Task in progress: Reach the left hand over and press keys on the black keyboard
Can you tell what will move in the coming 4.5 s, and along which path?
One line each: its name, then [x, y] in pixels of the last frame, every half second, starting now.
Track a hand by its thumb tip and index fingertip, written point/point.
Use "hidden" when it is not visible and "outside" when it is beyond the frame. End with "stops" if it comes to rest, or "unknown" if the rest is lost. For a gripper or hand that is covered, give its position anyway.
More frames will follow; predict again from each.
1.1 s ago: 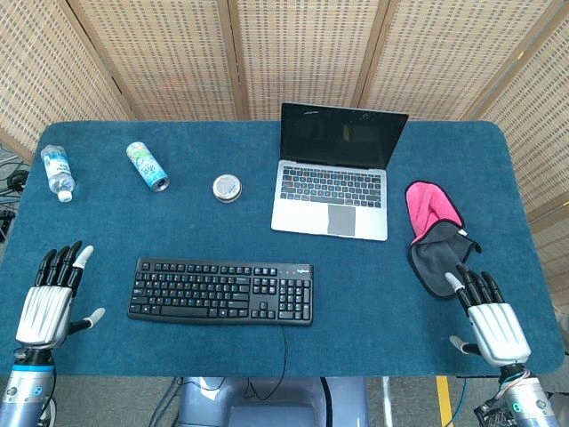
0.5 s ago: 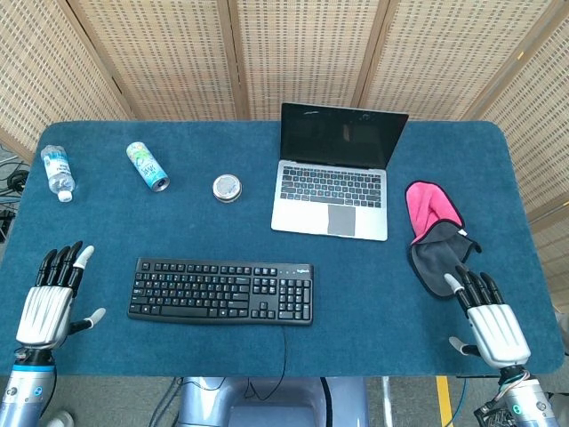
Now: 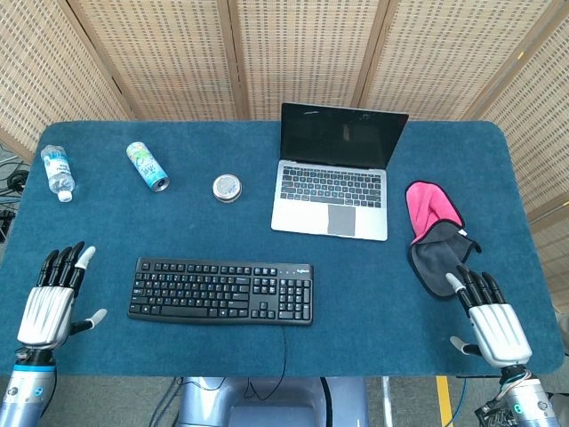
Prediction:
left robot hand: [105, 310]/[93, 248] [110, 308]/[108, 253] [120, 306]/[135, 267] [132, 317]/[153, 285] [143, 317]/[162, 288] [151, 319]/[170, 291] [154, 320]/[173, 292] [155, 320]/[174, 291] [157, 313]/[176, 284] [145, 304]/[154, 247]

